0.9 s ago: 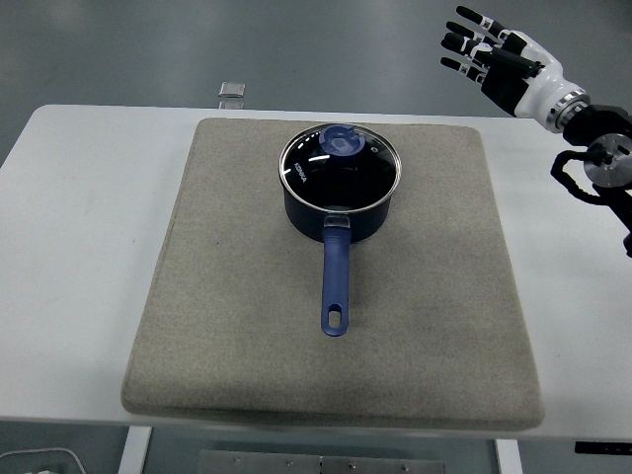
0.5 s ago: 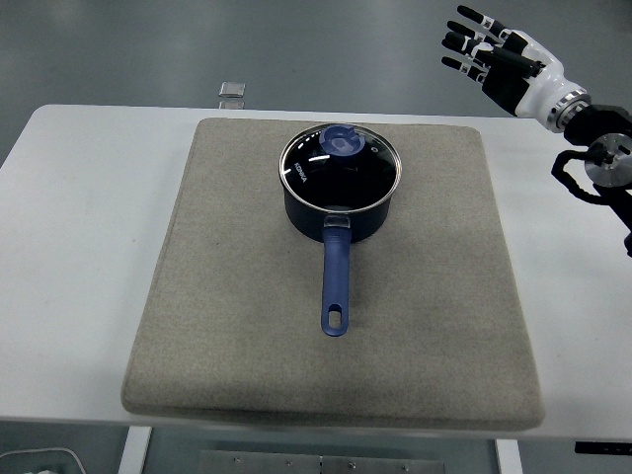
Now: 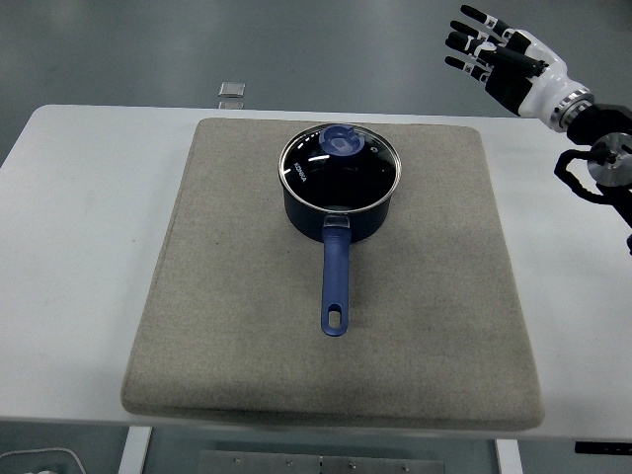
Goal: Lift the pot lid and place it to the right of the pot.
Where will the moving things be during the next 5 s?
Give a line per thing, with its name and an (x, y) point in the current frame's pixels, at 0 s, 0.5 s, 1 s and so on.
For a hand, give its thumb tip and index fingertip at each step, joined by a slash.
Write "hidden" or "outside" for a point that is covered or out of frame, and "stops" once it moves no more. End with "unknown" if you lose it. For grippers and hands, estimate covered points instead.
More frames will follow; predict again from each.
white and black robot hand: (447, 41)/(462, 9) (446, 43)/(461, 11) (440, 45)/(452, 13) (419, 65)/(423, 16) (393, 95)/(382, 35) (361, 133)/(331, 73) (358, 156)/(310, 106) (362, 160)/(309, 114) (361, 160)/(310, 115) (357, 164)/(313, 127) (357, 162)/(316, 128)

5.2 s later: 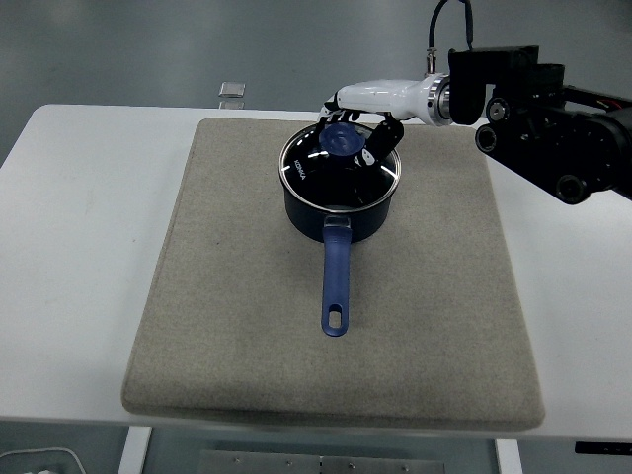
glass pot lid with blue knob: (340, 166) (340, 163) (349, 154) (425, 133) (476, 147) (464, 179) (457, 187) (452, 191) stops
white and black robot hand: (357, 161)/(317, 128) (356, 157)/(316, 124) (363, 147)/(323, 116) (435, 129)/(404, 97) (485, 144)/(460, 111) (472, 177)/(449, 146) (466, 184)/(443, 152) (463, 185)/(437, 145) (448, 172)/(427, 125) (432, 109)/(427, 59) (447, 53)/(459, 19)

